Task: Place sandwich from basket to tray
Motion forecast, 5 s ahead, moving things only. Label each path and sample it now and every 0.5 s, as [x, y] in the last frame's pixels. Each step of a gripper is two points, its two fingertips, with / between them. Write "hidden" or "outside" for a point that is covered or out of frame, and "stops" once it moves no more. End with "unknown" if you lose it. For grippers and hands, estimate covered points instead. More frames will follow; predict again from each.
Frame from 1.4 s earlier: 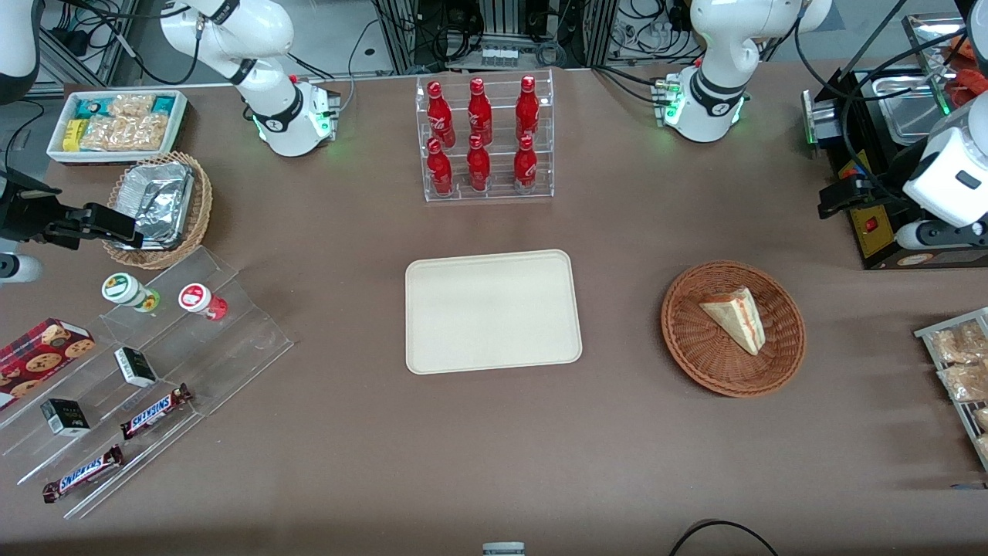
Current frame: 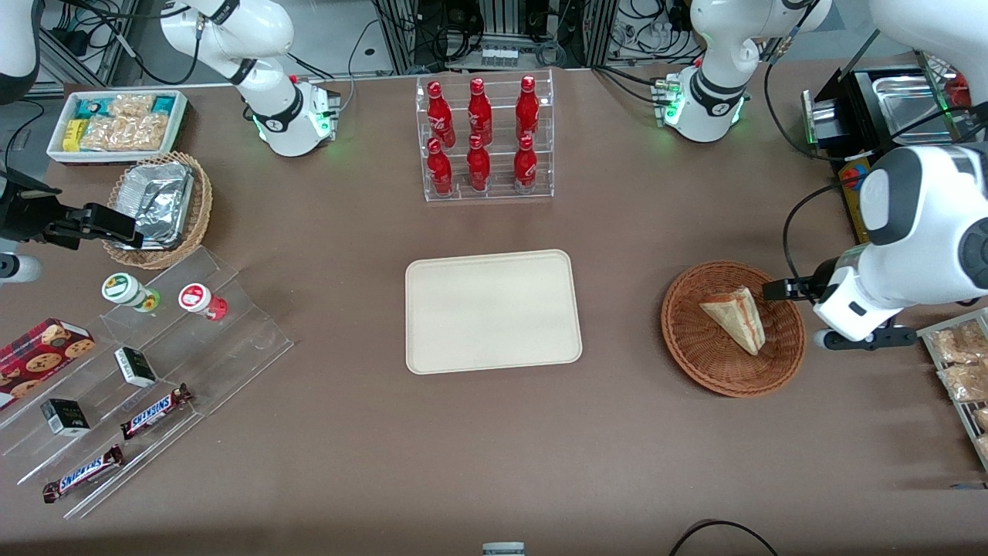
triangular sandwich: [736, 318] [736, 318] [736, 318] [736, 318] [736, 318] [736, 319] [735, 321] [730, 322] [649, 320] [557, 317] [520, 314]
gripper: [767, 295]/[818, 292] [753, 299]/[800, 291] [745, 303]/[784, 283] [734, 313]/[765, 287] [723, 315]/[754, 290] [723, 319]/[753, 295] [732, 313]/[743, 304] [731, 311]/[737, 308] [652, 307]/[660, 305] [558, 297]/[566, 296] [498, 289]/[506, 288]

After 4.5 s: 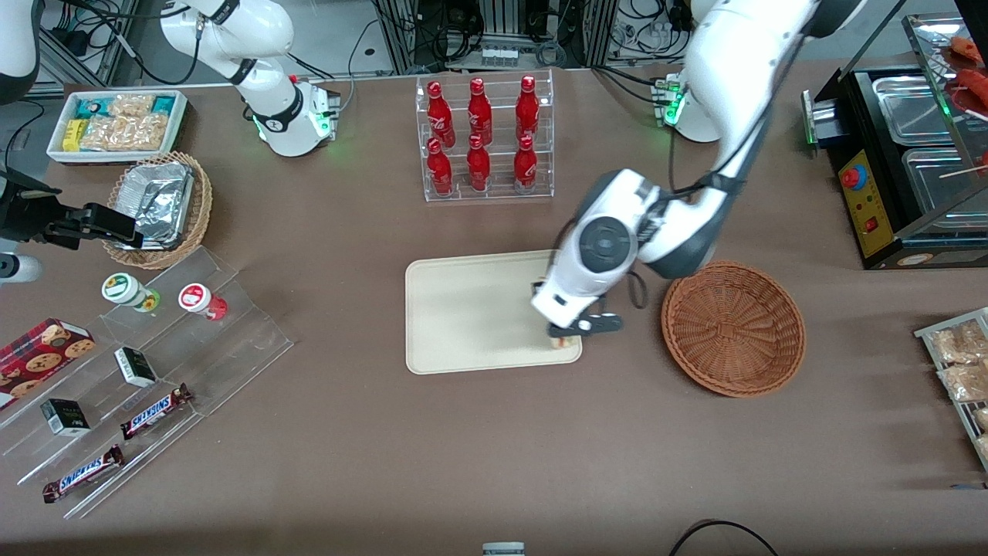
triangular sandwich: [557, 317] [521, 314] [495, 312] [499, 314] stops
gripper: [559, 297]/[567, 296] [499, 289]/[506, 288] [493, 297]/[500, 296] [499, 300]/[506, 299] [499, 302]/[509, 300] [482, 310]/[521, 302] [478, 307]/[523, 298] [558, 322]/[609, 314] [640, 317]/[693, 315] [699, 293]/[753, 294] [750, 260]/[807, 258]

